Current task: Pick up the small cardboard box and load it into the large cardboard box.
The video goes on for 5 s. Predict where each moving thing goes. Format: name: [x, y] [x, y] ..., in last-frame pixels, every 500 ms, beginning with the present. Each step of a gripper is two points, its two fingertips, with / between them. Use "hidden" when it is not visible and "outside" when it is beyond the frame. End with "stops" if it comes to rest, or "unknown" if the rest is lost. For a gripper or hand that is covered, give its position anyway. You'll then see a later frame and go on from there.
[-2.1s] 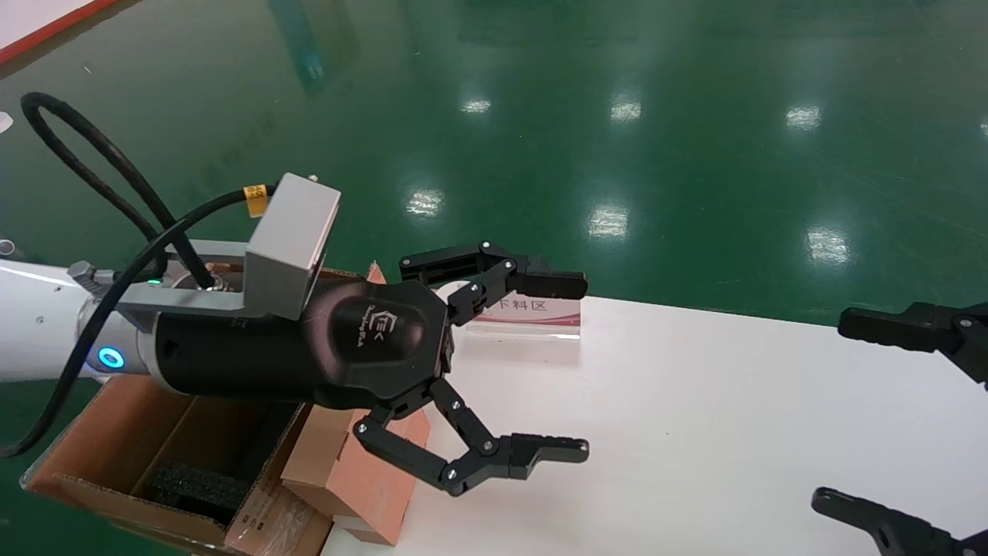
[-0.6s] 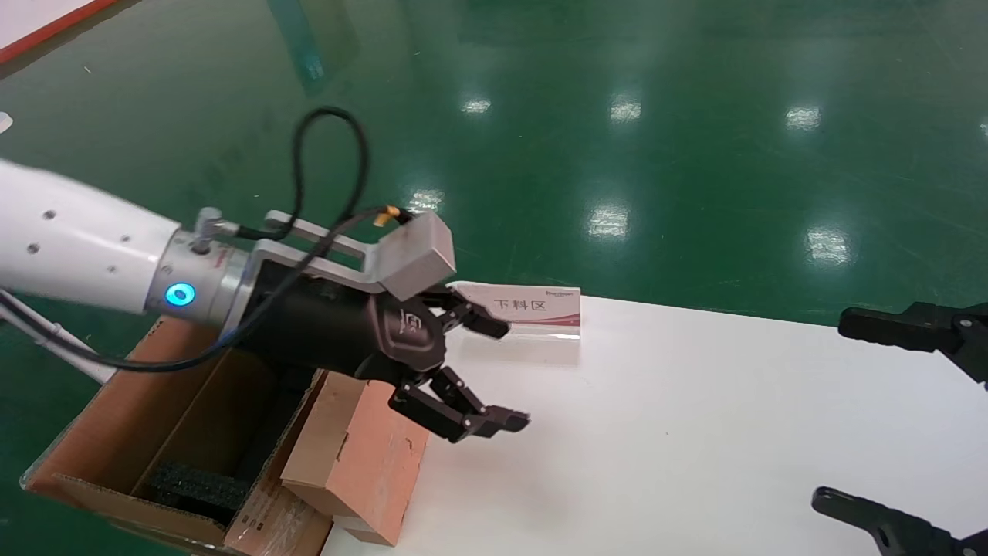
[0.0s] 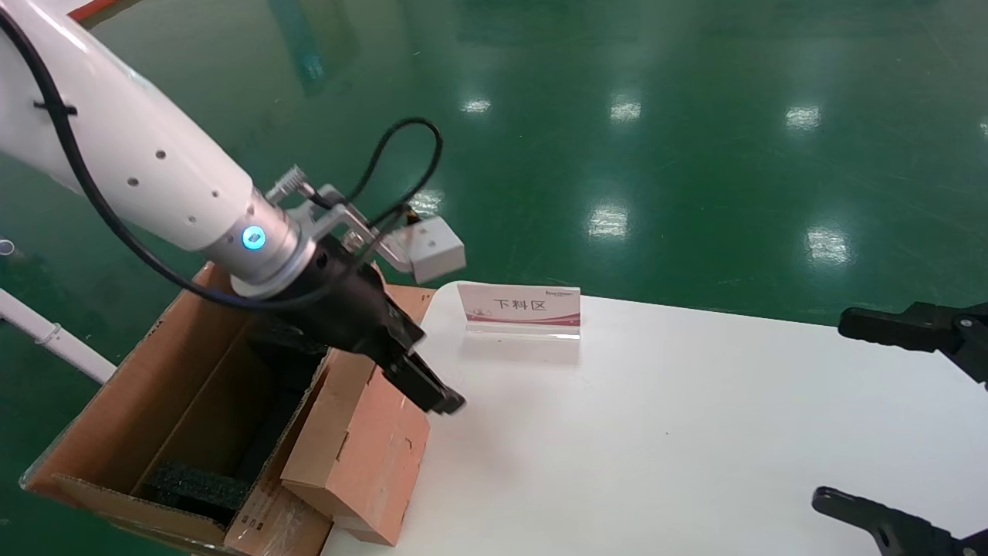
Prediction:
small cardboard box: [361, 440] [361, 440] [361, 440] [361, 440] [361, 440] [361, 440] [357, 437] [364, 363] [329, 216] [213, 206] [157, 321]
robot's left gripper: [456, 409]/[431, 350] [405, 401]/[372, 347] [377, 432]/[342, 380] [371, 455]/[337, 403] [371, 457]/[337, 405] [371, 454]/[341, 408] [368, 446]/[349, 417] [389, 372]/[379, 359] [317, 195]/[306, 185] [211, 230]/[200, 222] [182, 348]/[172, 341]
robot's right gripper: [945, 525]/[958, 355] [945, 525]/[958, 355] [945, 525]/[958, 355] [945, 525]/[958, 355] [945, 524]/[959, 354] [939, 516]/[952, 358] [918, 482]/[929, 373] [905, 441]/[910, 400] [904, 425]/[905, 415] stops

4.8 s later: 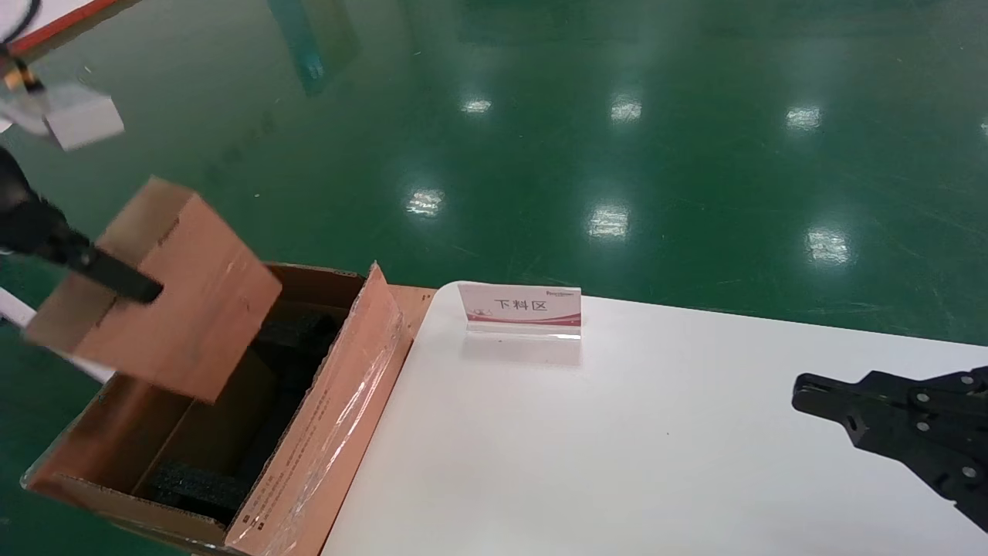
small cardboard box: [156, 290] [159, 366] [195, 372] [171, 377] [167, 378] [168, 378] [172, 381] [176, 385] stops
robot's left gripper: [185, 313]/[175, 305] [191, 370]/[182, 364] [206, 372]/[197, 366] [185, 373]/[176, 366] [180, 371]/[171, 364] [180, 368]/[171, 362] [184, 370]/[175, 364] [190, 378]/[182, 372] [195, 384]/[186, 379] [190, 388]/[181, 382] [190, 388]/[179, 381]
robot's right gripper: [904, 424]/[905, 416] [904, 424]/[905, 416] [905, 438]/[909, 403] [915, 476]/[926, 377] [937, 513]/[950, 359] [945, 525]/[959, 354] stops

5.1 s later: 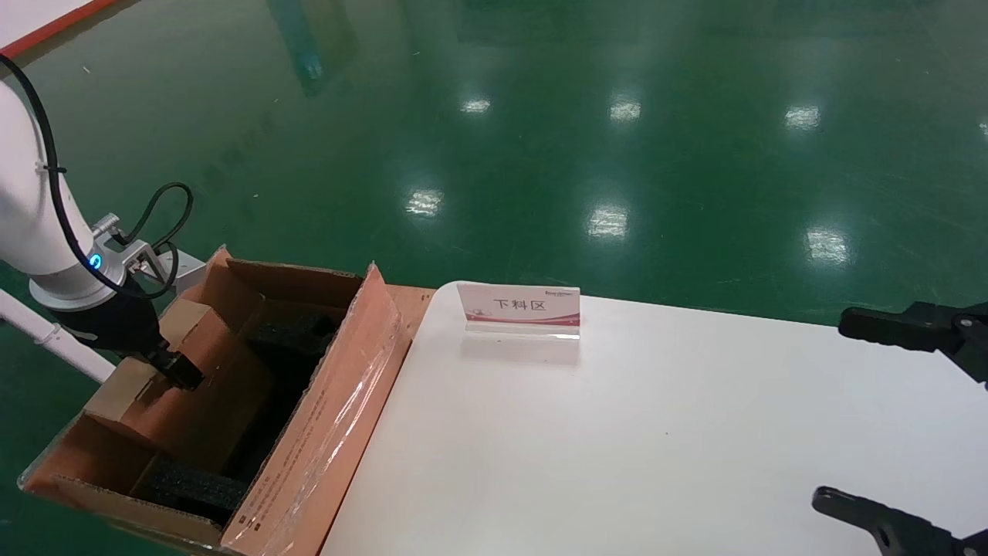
small cardboard box: [178, 392] [218, 421] [250, 443] stops
robot's left gripper: [190, 389]/[177, 380] [196, 391]/[169, 374] [250, 349]/[216, 317] [325, 304]/[294, 262] [382, 316]/[356, 267] [490, 363]/[475, 301] [577, 415]/[571, 328] [613, 454]/[616, 331] [583, 471]/[591, 319] stops

